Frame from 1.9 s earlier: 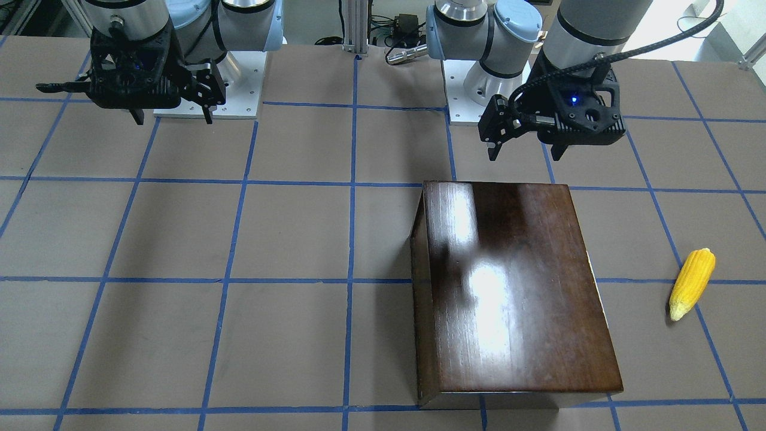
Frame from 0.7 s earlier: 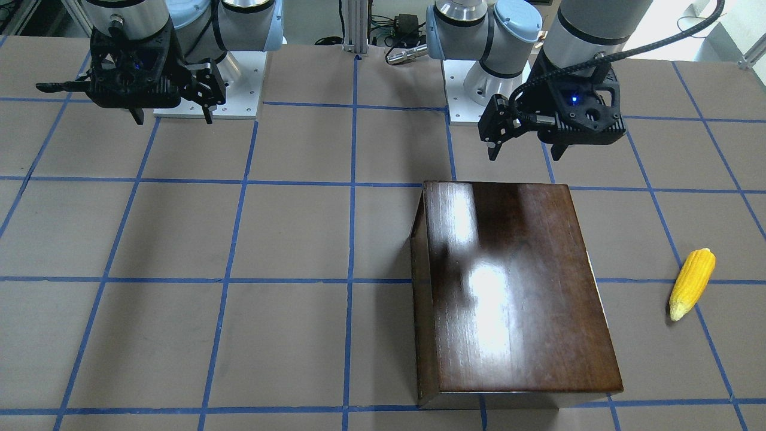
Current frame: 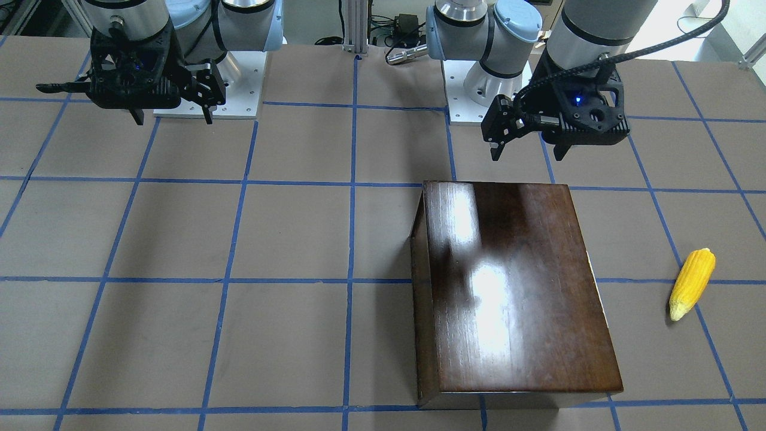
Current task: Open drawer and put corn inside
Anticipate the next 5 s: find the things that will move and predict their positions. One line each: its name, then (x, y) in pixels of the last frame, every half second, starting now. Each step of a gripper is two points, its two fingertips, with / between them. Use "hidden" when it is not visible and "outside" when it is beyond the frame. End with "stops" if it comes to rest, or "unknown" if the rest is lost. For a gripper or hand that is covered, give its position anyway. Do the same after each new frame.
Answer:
robot's left gripper: (554, 158)/(497, 157) (607, 164)/(550, 166) (682, 166)/(633, 176) (709, 196)/(663, 202) (692, 247)/(651, 253) (673, 275)/(634, 273) (645, 289)/(609, 281) (627, 294)/(592, 284) (618, 297)/(584, 287) stops

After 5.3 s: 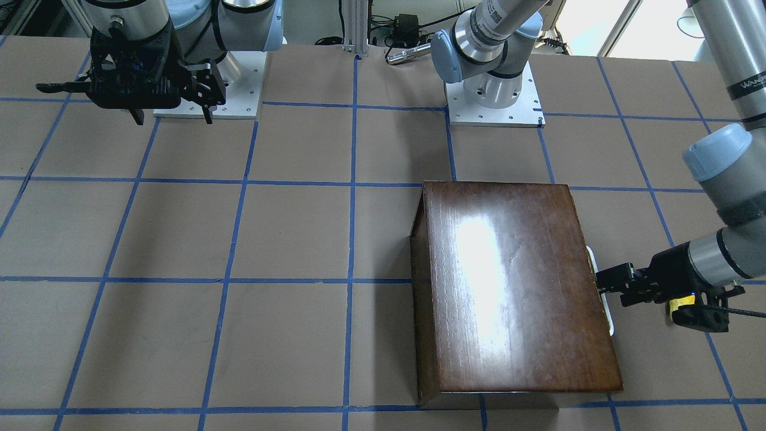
wooden drawer with white handle: (553, 292) (566, 292) (580, 292) (594, 292) (604, 292) (615, 292) (619, 292) stops
robot's left gripper: (619, 301)/(586, 293) (631, 300)/(598, 293) (646, 297)/(614, 291) (657, 293)/(627, 289) (668, 290)/(639, 287) (678, 287)/(650, 284) (685, 283)/(658, 281) (697, 278)/(668, 276) (725, 267)/(690, 266) (753, 263)/(710, 262) (748, 274)/(705, 273)

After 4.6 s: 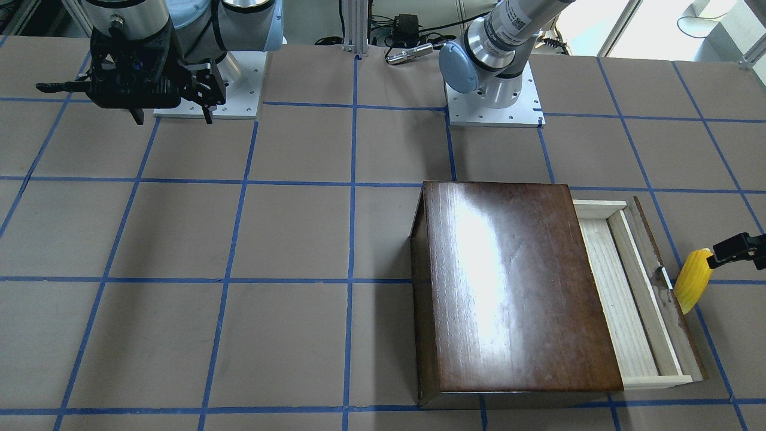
yellow corn cob: (692, 283) (692, 283) (692, 283) (692, 282) (692, 282) (693, 281) (695, 285) (698, 288) (699, 287) (704, 277) (708, 267)
robot's left gripper: (753, 265)/(710, 264) (746, 275)/(703, 273) (725, 277)/(685, 273) (719, 279)/(679, 274) (713, 281)/(673, 277) (707, 286)/(669, 282) (704, 287)/(672, 284) (696, 287)/(678, 285) (697, 287)/(680, 285) (705, 279)/(702, 279) (706, 265)/(703, 265)

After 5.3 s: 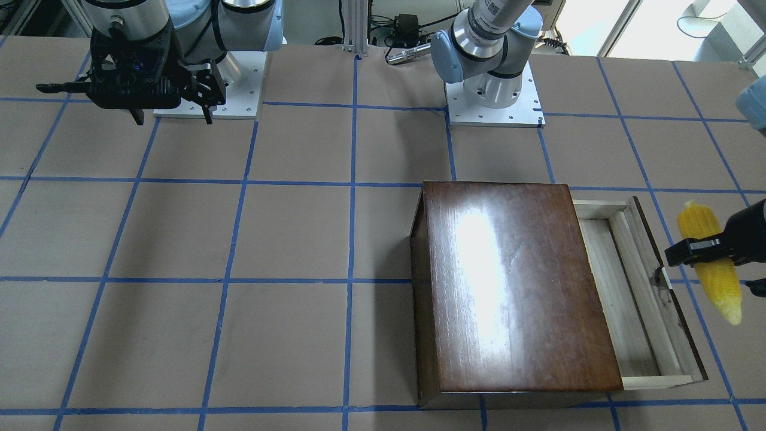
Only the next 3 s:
yellow corn cob: (711, 261) (680, 272) (649, 283) (625, 291) stops
robot's left gripper: (686, 265)/(684, 265) (642, 271)/(639, 271) (653, 269)/(626, 269) (660, 243)/(606, 241) (597, 194)/(539, 192) (547, 157)/(490, 157) (545, 153)/(489, 153)

